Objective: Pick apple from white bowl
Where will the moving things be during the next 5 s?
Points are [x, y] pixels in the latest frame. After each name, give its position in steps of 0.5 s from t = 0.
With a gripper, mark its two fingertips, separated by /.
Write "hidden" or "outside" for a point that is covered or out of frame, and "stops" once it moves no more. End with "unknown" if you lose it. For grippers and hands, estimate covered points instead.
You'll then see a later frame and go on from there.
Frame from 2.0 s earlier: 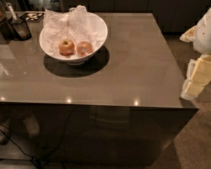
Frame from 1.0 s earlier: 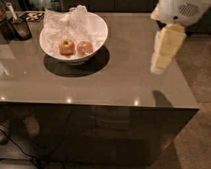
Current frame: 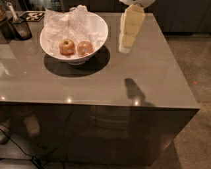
robot gripper: [124, 51]/[120, 0] [108, 36]/[106, 0] [102, 28]/[100, 0] [98, 27]/[97, 0] [92, 33]/[91, 1] [88, 38]/[87, 3] [84, 39]/[83, 6] [80, 46]/[79, 15] [80, 47]/[79, 16] [80, 49]/[79, 18] [80, 51]/[79, 22]

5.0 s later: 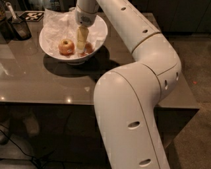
robot gripper: [80, 51]/[79, 22] [81, 53]/[80, 24] [82, 54]/[82, 25] [83, 55]/[83, 27] [83, 56]/[83, 28] [82, 57]/[83, 29] [81, 57]/[82, 30] [82, 57]/[83, 33] [82, 56]/[83, 37] [81, 55]/[83, 41] [81, 54]/[83, 42]

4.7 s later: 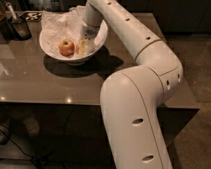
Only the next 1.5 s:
red apple with sticker: [84, 49] [84, 49] [83, 47] [82, 40]
robot gripper: [81, 54]/[83, 42] [81, 54]/[83, 42] [80, 53]/[82, 41] [79, 47]/[82, 34]

